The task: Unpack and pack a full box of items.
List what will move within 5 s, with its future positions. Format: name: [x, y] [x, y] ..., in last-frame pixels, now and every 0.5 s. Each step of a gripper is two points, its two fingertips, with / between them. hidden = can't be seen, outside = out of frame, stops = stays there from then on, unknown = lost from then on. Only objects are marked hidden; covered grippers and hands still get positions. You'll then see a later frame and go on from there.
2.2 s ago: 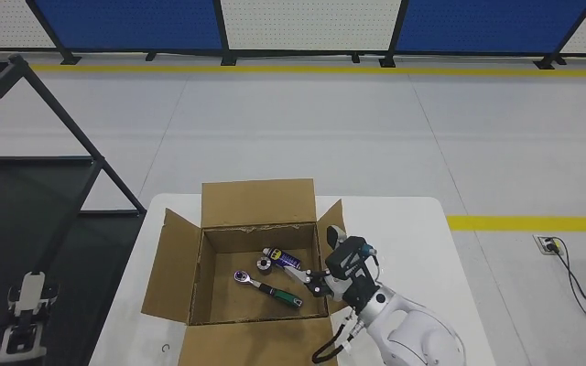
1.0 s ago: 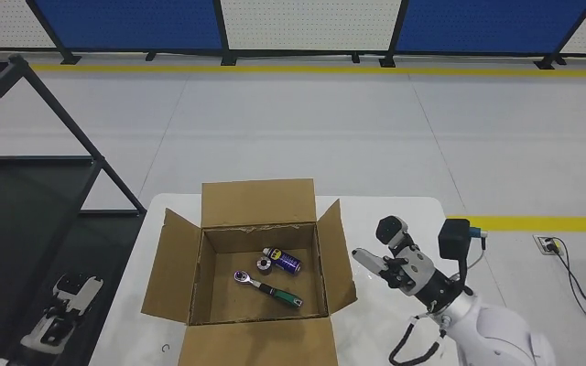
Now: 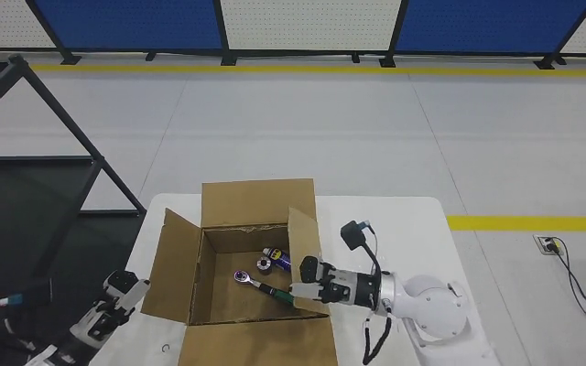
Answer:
brown cardboard box: [258, 277] [259, 277] [259, 277] [259, 277] [259, 277] [259, 277] [258, 275] [256, 269] [257, 262] [258, 258] [259, 256]
robot's left gripper: [129, 274]/[146, 285] [152, 275]/[170, 287] [188, 281]/[212, 297] [210, 291]/[238, 306] [176, 286]/[203, 296] [135, 314]/[173, 325] [155, 316]/[198, 335] [154, 303]/[198, 317] [163, 315]/[197, 349] [151, 271]/[191, 285] [158, 261]/[195, 261]
robot's right gripper: [291, 290]/[303, 267] [283, 282]/[297, 267] [284, 281]/[298, 269] [295, 275]/[309, 267] [322, 284]/[334, 279] [343, 271]/[343, 260] [346, 274]/[345, 262] [336, 278]/[340, 264] [333, 265]/[341, 256] [333, 243]/[340, 241] [338, 201]/[349, 214]

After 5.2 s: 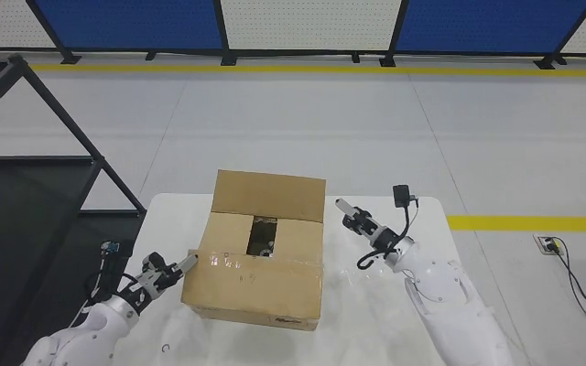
brown cardboard box: [259, 255] [258, 261] [256, 266] stops
robot's left gripper: [158, 259]/[198, 257] [160, 260]/[200, 254] [164, 262]/[203, 257] [168, 265]/[207, 261] [152, 256]/[190, 249] [152, 233]/[152, 222] [162, 245]/[144, 217] [182, 252]/[171, 212] [201, 248]/[194, 206] [204, 248]/[199, 206] [205, 248]/[202, 206]
robot's right gripper: [337, 201]/[349, 215] [327, 184]/[340, 203] [315, 184]/[319, 200] [313, 226]/[312, 228] [309, 245]/[314, 246] [312, 243]/[315, 245] [315, 240]/[317, 243] [314, 241]/[316, 245] [313, 240]/[315, 243] [348, 245]/[346, 250] [362, 259]/[366, 274]

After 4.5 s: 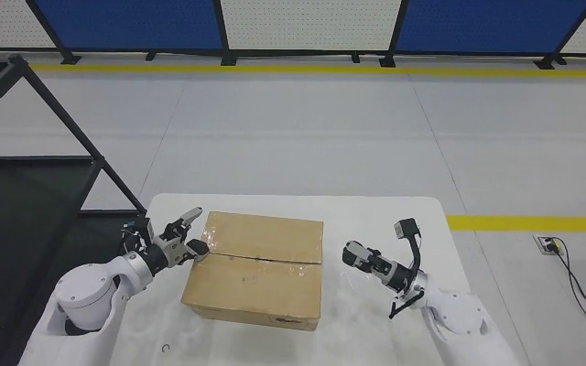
robot's right gripper: [348, 245]/[346, 250] [362, 259]/[366, 274] [365, 281]/[383, 271] [363, 288]/[389, 271] [349, 303]/[382, 284] [343, 305]/[388, 274] stops

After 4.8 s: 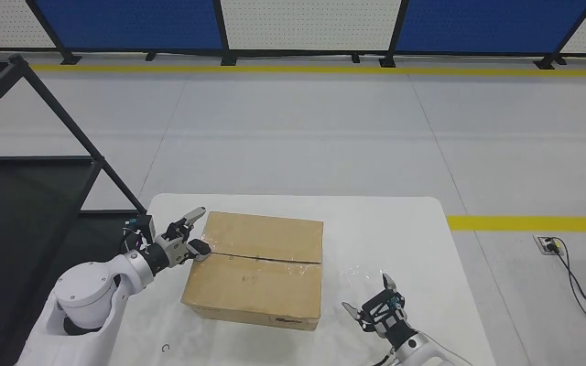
robot's right gripper: [342, 306]/[388, 274] [340, 306]/[385, 273] [330, 299]/[371, 263] [323, 292]/[364, 262] [331, 277]/[377, 257] [337, 265]/[382, 245] [343, 258]/[389, 243] [347, 254]/[391, 237] [354, 275]/[398, 252] [356, 293]/[397, 260] [378, 300]/[424, 267]

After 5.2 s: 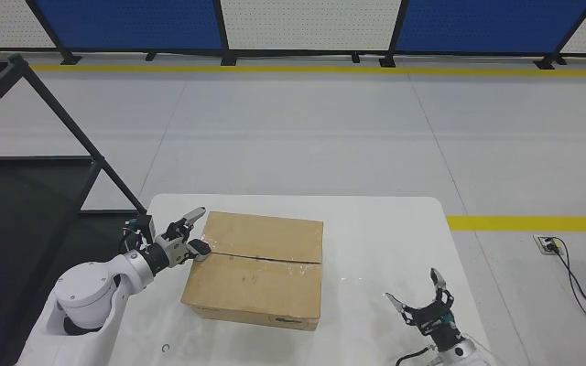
robot's right gripper: [385, 295]/[437, 268] [375, 290]/[417, 262] [375, 315]/[392, 279] [426, 306]/[401, 277] [387, 290]/[368, 284] [370, 302]/[363, 295] [369, 295]/[380, 278] [364, 298]/[384, 277] [354, 303]/[420, 290] [352, 291]/[411, 282] [328, 290]/[380, 276]

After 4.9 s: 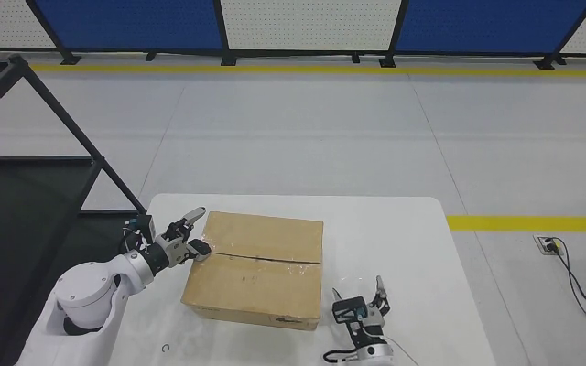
robot's right gripper: [332, 290]/[385, 277] [321, 289]/[370, 273] [329, 278]/[379, 267] [349, 270]/[401, 266] [335, 271]/[381, 254] [321, 279]/[363, 255] [335, 263]/[383, 248] [352, 244]/[407, 240] [354, 232]/[415, 231] [336, 223]/[404, 219] [336, 223]/[404, 219]

